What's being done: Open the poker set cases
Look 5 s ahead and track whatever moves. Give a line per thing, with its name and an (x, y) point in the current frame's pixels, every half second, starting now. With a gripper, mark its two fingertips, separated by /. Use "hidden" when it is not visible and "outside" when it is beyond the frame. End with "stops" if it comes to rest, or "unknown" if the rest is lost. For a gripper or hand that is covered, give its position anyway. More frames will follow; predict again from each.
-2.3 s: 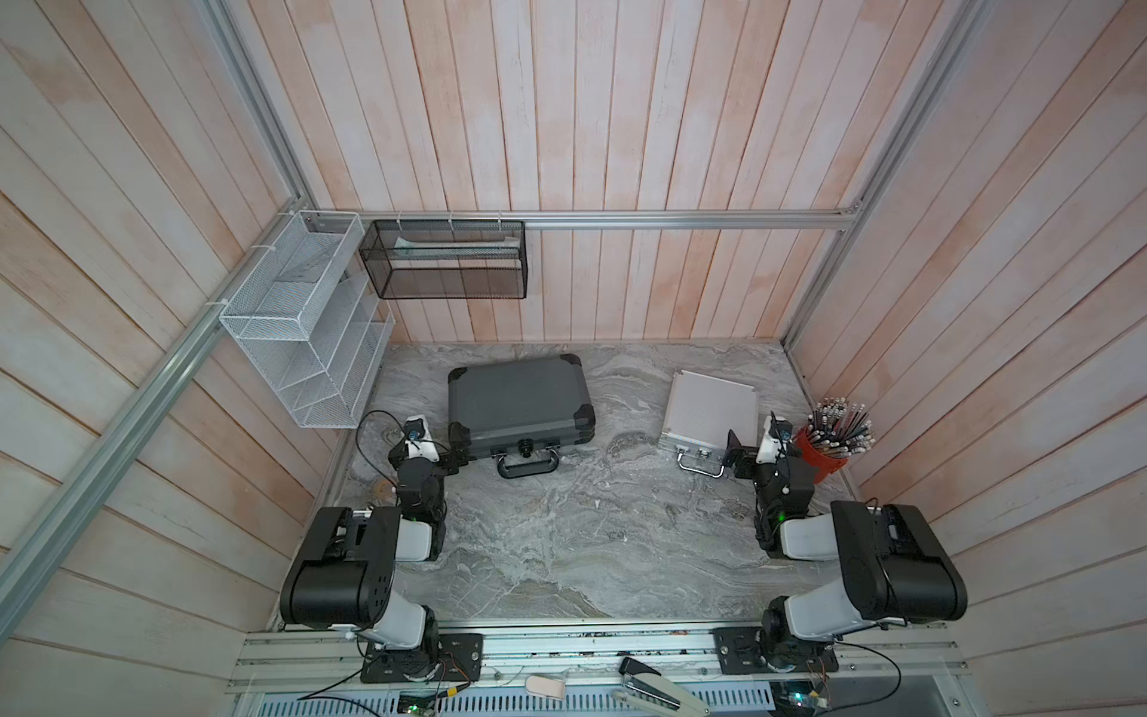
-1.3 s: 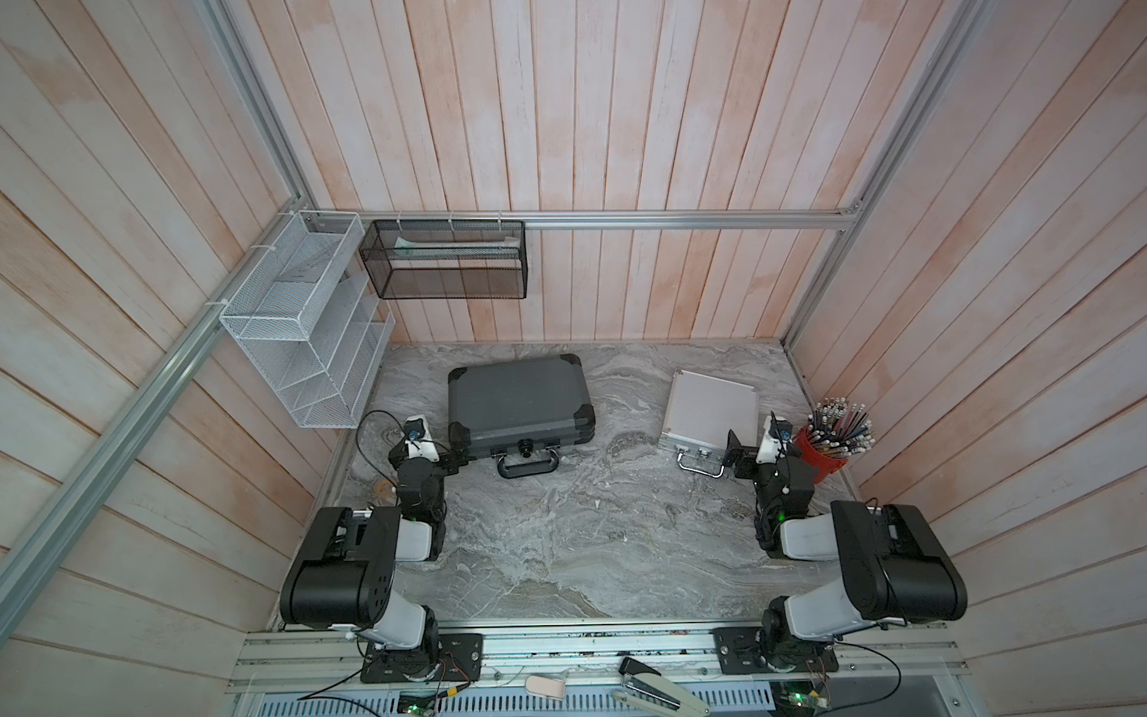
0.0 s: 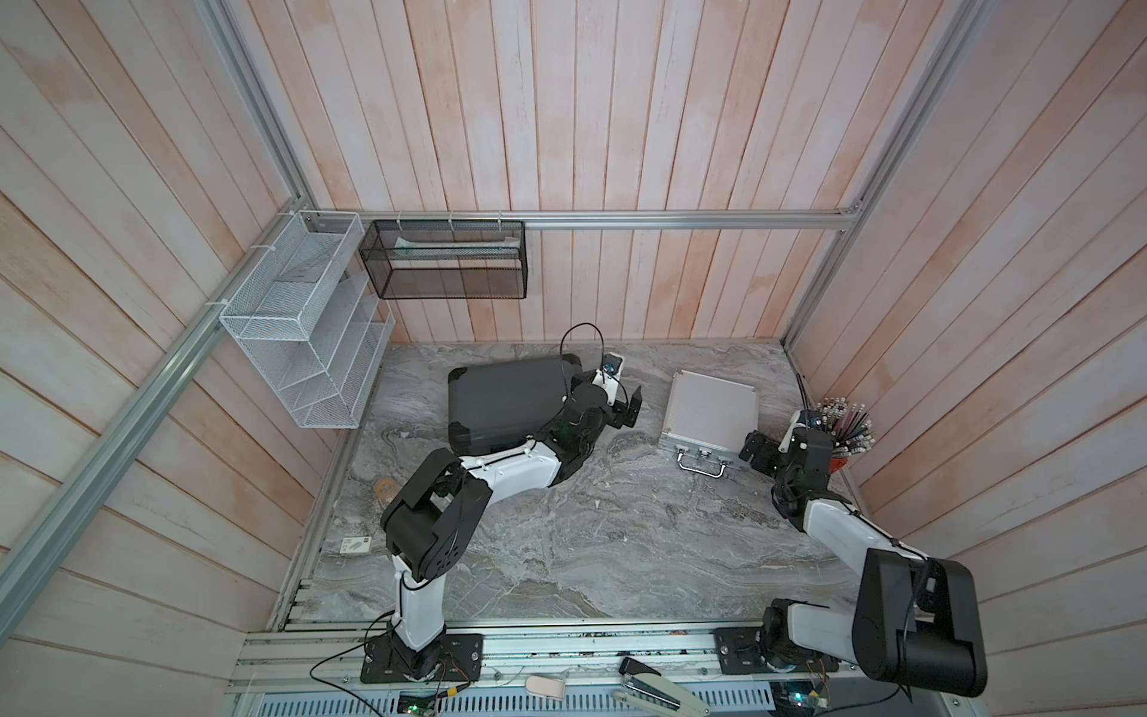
small silver poker case: (710, 418) (710, 418) (710, 418) (710, 418) (710, 418) (710, 418) (710, 418) (700, 418) (688, 418) stops
robot's left gripper: (598, 372)/(639, 388) (628, 381)/(667, 395) (639, 395)/(676, 403) (639, 410)/(674, 415) (650, 415)/(679, 418) (661, 419)/(685, 421) (665, 417)/(680, 418) (655, 424)/(669, 424) (642, 430)/(657, 430) (635, 437)/(652, 437) (625, 432)/(655, 432)
robot's right gripper: (750, 436)/(790, 455) (760, 440)/(800, 460) (756, 440)/(795, 461) (746, 436)/(780, 455) (735, 442)/(766, 458) (732, 443)/(761, 457) (726, 441)/(752, 453) (719, 439)/(742, 448) (707, 437)/(730, 445) (699, 436)/(725, 443) (713, 447)/(743, 459)

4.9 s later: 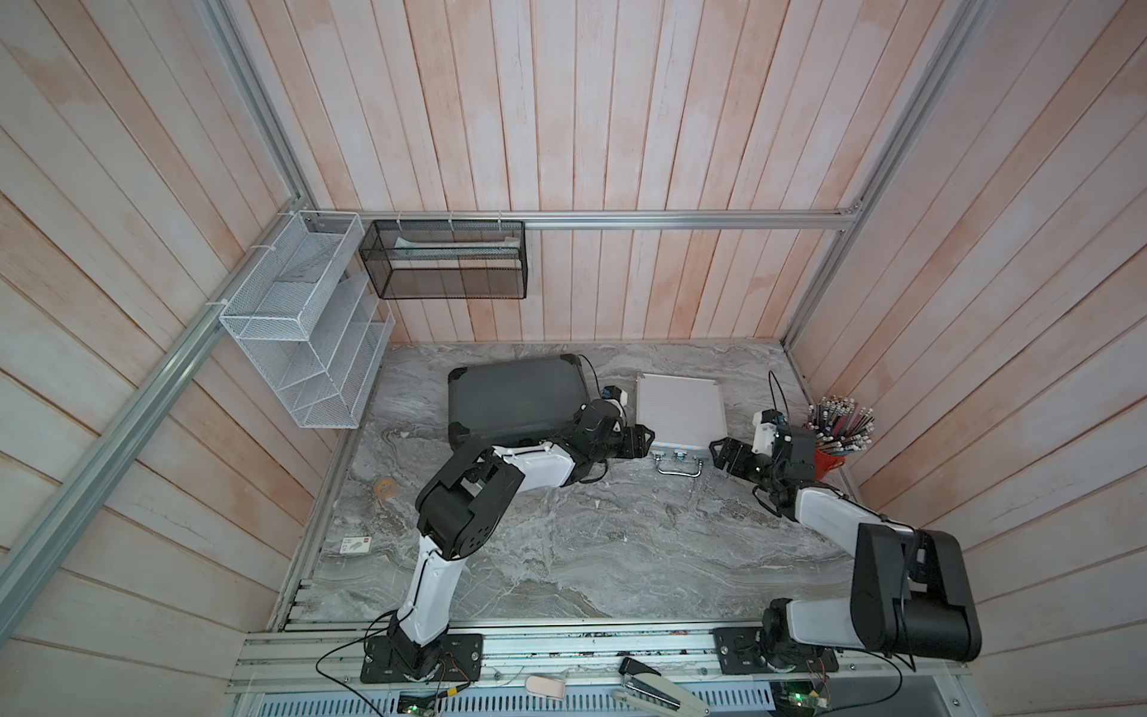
robot's left gripper: (627, 435)/(654, 435) (622, 439)/(660, 443) (614, 444)/(652, 448) (620, 448)/(656, 450) (627, 450)/(661, 450) (633, 468)/(660, 461) (642, 479)/(658, 468) (645, 480)/(656, 469) (647, 476)/(655, 466) (652, 469)/(656, 463) (653, 467)/(655, 464)
robot's right gripper: (712, 445)/(742, 457) (701, 469)/(725, 481) (697, 465)/(714, 477) (692, 461)/(706, 472) (690, 463)/(697, 470) (691, 466)/(694, 471) (687, 469)/(690, 473) (687, 470)/(690, 473) (686, 471)/(688, 474) (685, 471)/(687, 474) (684, 462)/(693, 473)

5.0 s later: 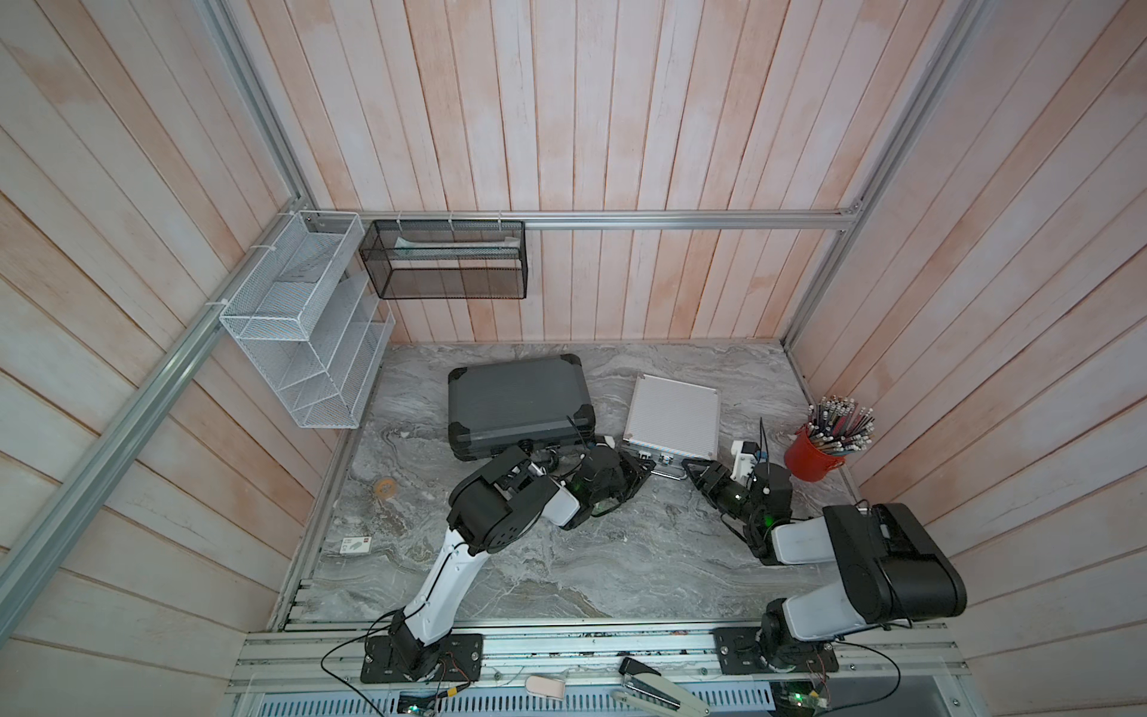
robot's left gripper: (653, 467)/(655, 464) (654, 464)/(656, 460) (658, 457)/(660, 453) (664, 454)/(666, 450) (667, 452)/(668, 448) (668, 451)/(670, 447) stops
robot's right gripper: (684, 462)/(693, 473) (684, 464)/(698, 481) (678, 460)/(687, 478) (678, 445)/(683, 462) (676, 444)/(680, 462) (675, 439)/(676, 456) stops

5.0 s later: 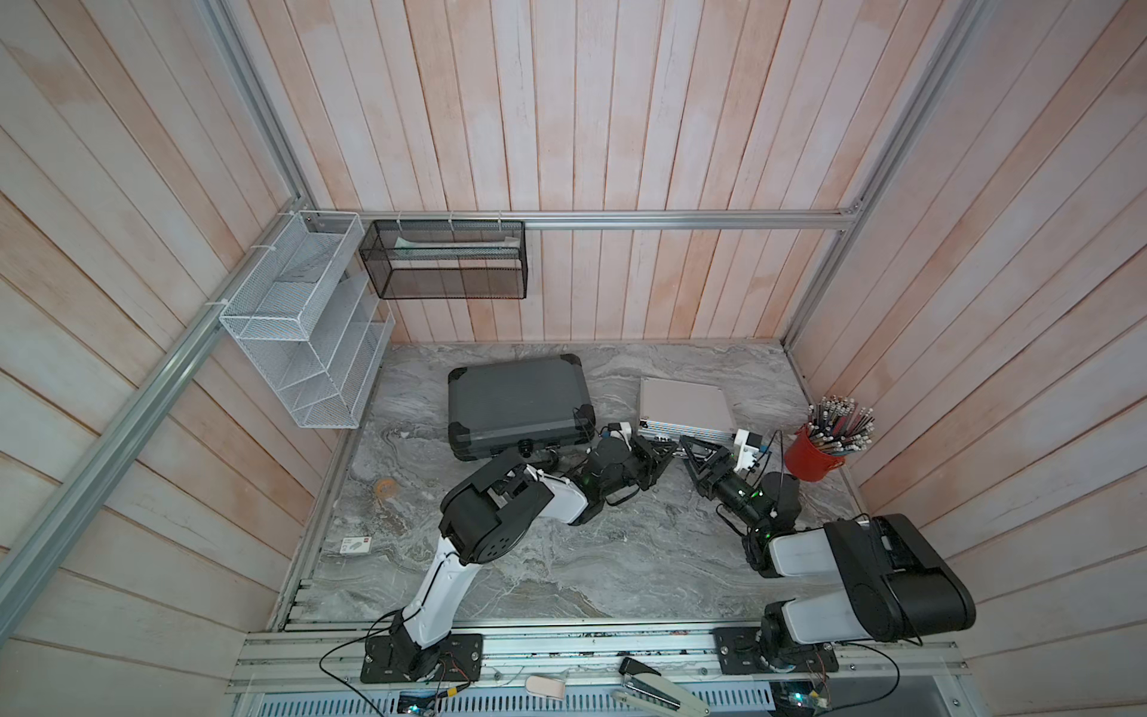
robot's left gripper: (676, 449)/(677, 445) (669, 457)/(670, 453) (667, 471)/(668, 467) (665, 476)/(669, 468) (660, 488)/(669, 472) (650, 487)/(665, 467) (621, 472)/(640, 449) (617, 459)/(640, 436) (624, 452)/(647, 431) stops
robot's right gripper: (683, 438)/(684, 455) (691, 450)/(700, 470) (695, 459)/(712, 477) (692, 461)/(711, 477) (687, 459)/(707, 475) (671, 463)/(693, 476) (664, 461)/(688, 474) (659, 461)/(683, 473) stops

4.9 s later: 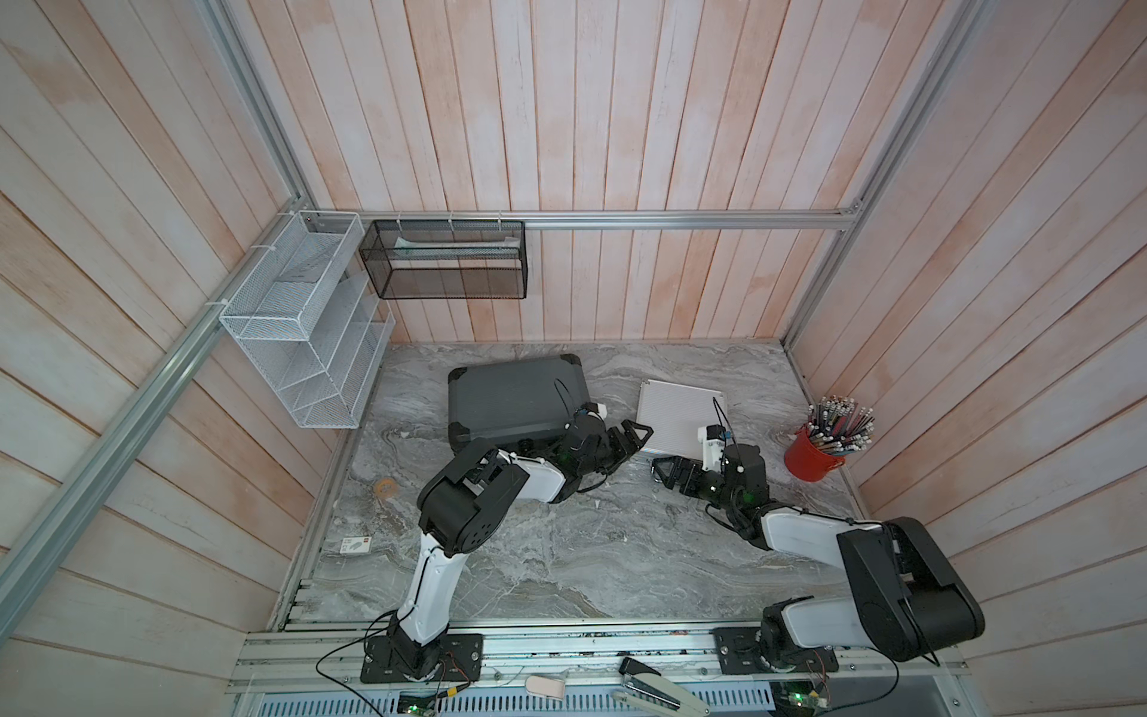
robot's right gripper: (654, 462)/(680, 469) (652, 465)/(680, 470) (657, 464)/(686, 467) (694, 449)/(726, 460) (716, 457)/(741, 473) (711, 456)/(732, 470) stops

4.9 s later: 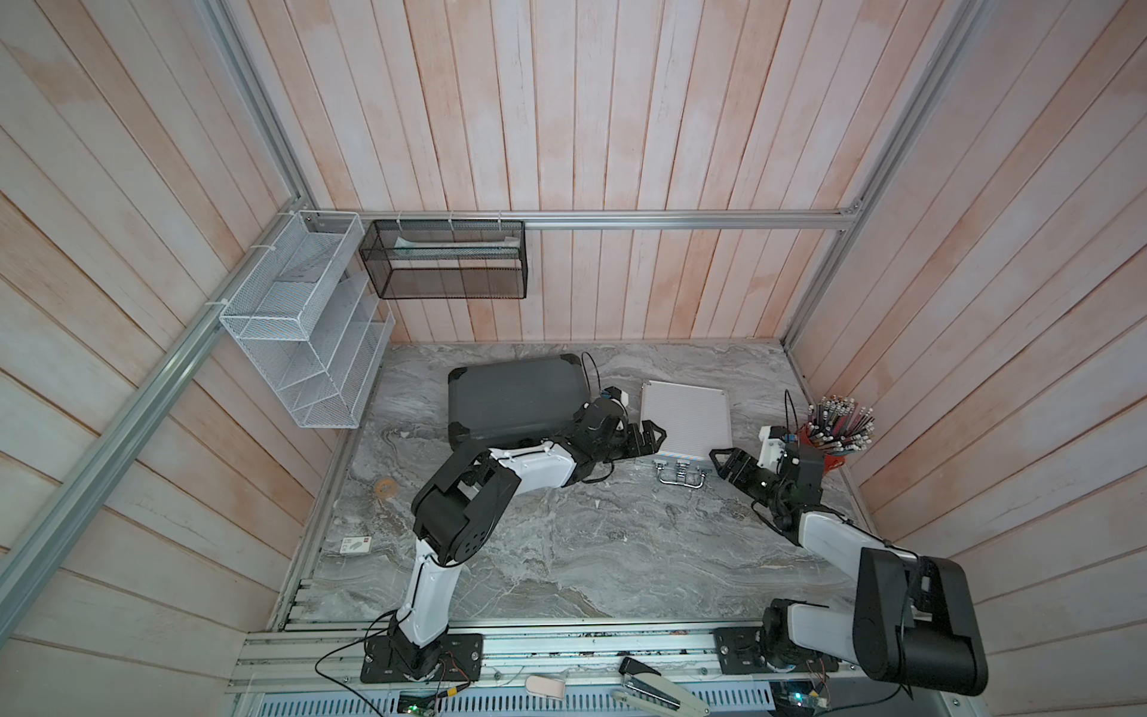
robot's right gripper: (712, 453)/(732, 467) (711, 450)/(730, 464) (713, 447)/(731, 461) (712, 446)/(735, 463) (710, 447)/(734, 466) (709, 444)/(731, 464) (712, 431)/(733, 450) (716, 413)/(737, 431) (719, 396)/(741, 412) (720, 375)/(742, 390) (719, 361)/(741, 376)

